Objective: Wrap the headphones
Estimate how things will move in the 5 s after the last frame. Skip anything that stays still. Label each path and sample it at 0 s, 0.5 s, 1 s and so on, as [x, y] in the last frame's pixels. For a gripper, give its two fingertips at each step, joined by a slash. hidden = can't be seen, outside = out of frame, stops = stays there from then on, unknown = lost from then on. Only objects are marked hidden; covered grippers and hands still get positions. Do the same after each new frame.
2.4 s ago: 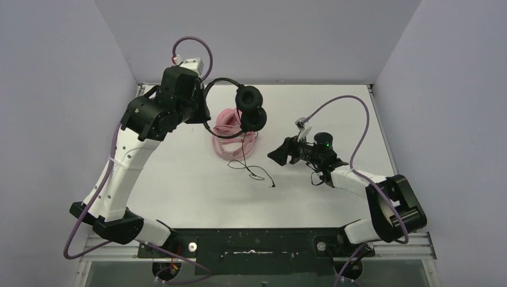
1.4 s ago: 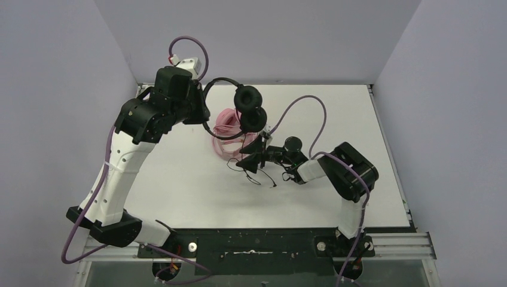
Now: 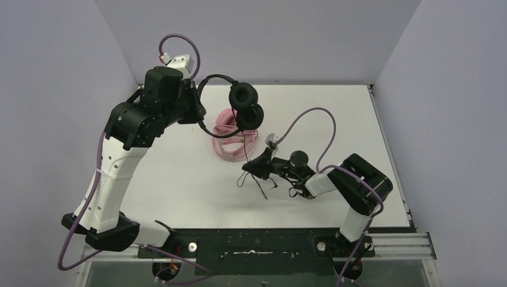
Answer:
black wired headphones: [235, 108] [227, 131] [218, 155] [212, 178] [217, 195] [224, 196] [234, 191] [240, 187] [248, 173] [255, 157] [257, 151]
robot's left gripper: [203, 110]/[205, 110] [195, 112]/[197, 112] [191, 131]/[193, 132] [187, 152]/[189, 153] [194, 168]/[196, 169] [199, 171]/[200, 172] [204, 170]/[205, 171] [210, 171]/[212, 172] [218, 166]/[219, 166] [225, 158]/[227, 159] [227, 159]/[229, 159]
robot's right gripper: [243, 165]/[244, 164] [293, 152]/[294, 152] [324, 158]/[325, 158] [338, 153]/[339, 154] [348, 131]/[349, 132] [354, 109]/[356, 109] [346, 88]/[348, 89] [331, 59]/[332, 60] [298, 47]/[300, 48] [276, 40]/[278, 40] [254, 41]/[256, 41]

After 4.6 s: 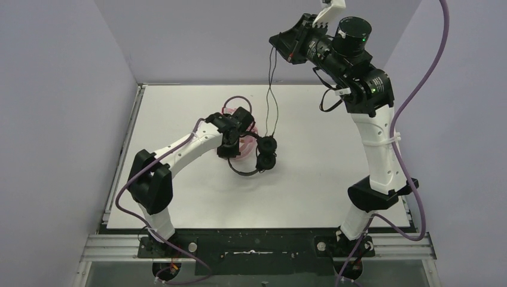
black wired headphones: [257, 155] [257, 150] [257, 136] [253, 115] [248, 96] [235, 93] [233, 120] [232, 126] [231, 126] [233, 125] [230, 129]
robot's left gripper: [227, 158]/[228, 158] [227, 159]/[228, 158] [234, 150]/[235, 150] [241, 128]/[242, 127] [233, 116]/[234, 115] [216, 107]/[217, 106] [209, 127]/[211, 126] [207, 132]/[209, 131] [208, 135]/[210, 135] [209, 137]/[211, 137] [209, 141]/[210, 141]
robot's right gripper: [270, 40]/[272, 40] [248, 44]/[250, 44] [215, 75]/[216, 74] [185, 128]/[186, 127] [197, 180]/[198, 178] [255, 158]/[257, 157] [269, 162]/[278, 156] [250, 143]/[266, 126] [232, 139]/[246, 121] [245, 121]/[250, 116] [243, 127]/[246, 124]

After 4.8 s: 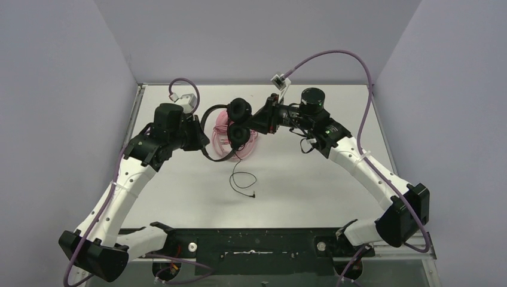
black wired headphones: [232, 128] [227, 131] [225, 132] [227, 135] [232, 132] [228, 128] [226, 125] [226, 124] [223, 118] [222, 114] [221, 110]
robot's left gripper: [208, 140]/[210, 140] [202, 141]/[203, 141] [197, 142]/[199, 141] [200, 143]/[201, 143] [203, 142]/[205, 142] [200, 140]/[202, 140] [198, 137]/[200, 137] [203, 138]/[205, 137] [198, 132]/[200, 132] [193, 123]/[194, 123] [194, 120]/[195, 120]
robot's right gripper: [242, 125]/[244, 123] [246, 141]/[255, 136] [233, 141]/[247, 133] [231, 133]/[246, 127] [239, 124]/[242, 123] [242, 132]/[256, 128] [248, 162]/[259, 147] [232, 158]/[241, 141] [239, 154]/[240, 153] [216, 163]/[217, 162] [226, 172]/[227, 171]

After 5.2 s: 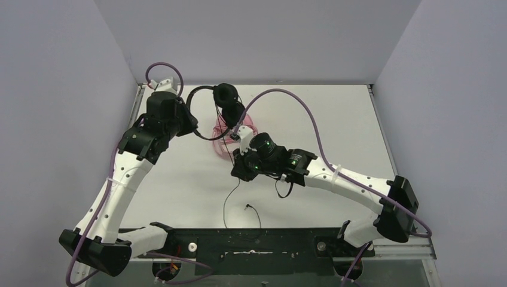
black wired headphones: [221, 109] [223, 119] [224, 127] [219, 119] [216, 112] [215, 109] [218, 113] [224, 129] [232, 164] [234, 179] [232, 153]
robot's left gripper: [195, 120]/[196, 120] [193, 125]/[195, 125] [196, 134]/[198, 134] [191, 131]/[193, 130] [190, 127]/[192, 127] [191, 126]/[193, 125] [192, 125]/[193, 124] [201, 128]/[202, 128] [213, 153]/[214, 155] [220, 153]/[221, 155] [206, 142]/[208, 143]
robot's right gripper: [232, 173]/[234, 172] [248, 164]/[249, 163] [243, 152]/[248, 147] [245, 183]/[259, 167] [244, 185]/[257, 169] [230, 169]/[247, 158] [231, 156]/[236, 154] [258, 150]/[259, 149] [278, 149]/[279, 148] [270, 146]/[271, 146] [254, 167]/[255, 167]

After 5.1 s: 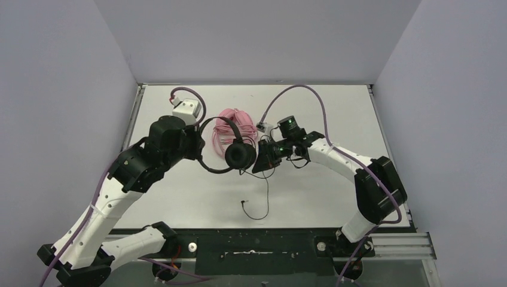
black wired headphones: [231, 149] [216, 138] [211, 129] [198, 109] [187, 106] [210, 129] [215, 136] [220, 137] [224, 137] [226, 137] [227, 141]
robot's left gripper: [202, 141]/[204, 142] [183, 143]/[185, 143] [185, 139]/[186, 139] [182, 125]/[183, 124] [173, 127]/[174, 126] [186, 141]/[188, 141] [191, 147]/[193, 146] [195, 149]/[197, 149] [198, 151]/[200, 151] [207, 150]/[209, 149] [207, 149]/[209, 149]
robot's right gripper: [253, 171]/[254, 171] [262, 164]/[277, 151] [256, 165]/[271, 150] [262, 193]/[277, 179] [259, 183]/[272, 164] [230, 148]/[244, 124] [221, 147]/[235, 122] [229, 133]/[236, 122] [237, 136]/[240, 128] [225, 136]/[235, 130] [236, 139]/[251, 132]

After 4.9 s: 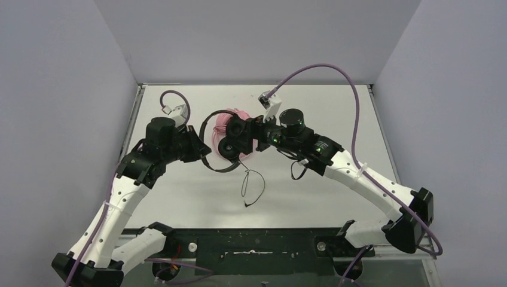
black wired headphones: [227, 140] [223, 145] [207, 145] [210, 148] [208, 141] [218, 145] [218, 158] [216, 144] [212, 130] stops
robot's left gripper: [209, 150]/[211, 149] [201, 152]/[202, 152] [183, 145]/[185, 146] [188, 141]/[190, 141] [179, 140]/[181, 140] [186, 142]/[188, 143] [197, 146]/[199, 147] [189, 142]/[190, 142] [195, 140]/[196, 139] [210, 137]/[211, 136] [211, 135]/[212, 135]
robot's right gripper: [232, 140]/[247, 133] [244, 151]/[259, 138] [294, 144]/[310, 142] [254, 145]/[268, 135] [224, 143]/[237, 138] [243, 136]/[246, 135] [263, 144]/[269, 140] [234, 147]/[247, 128] [252, 144]/[267, 128] [216, 152]/[227, 135] [211, 137]/[214, 131]

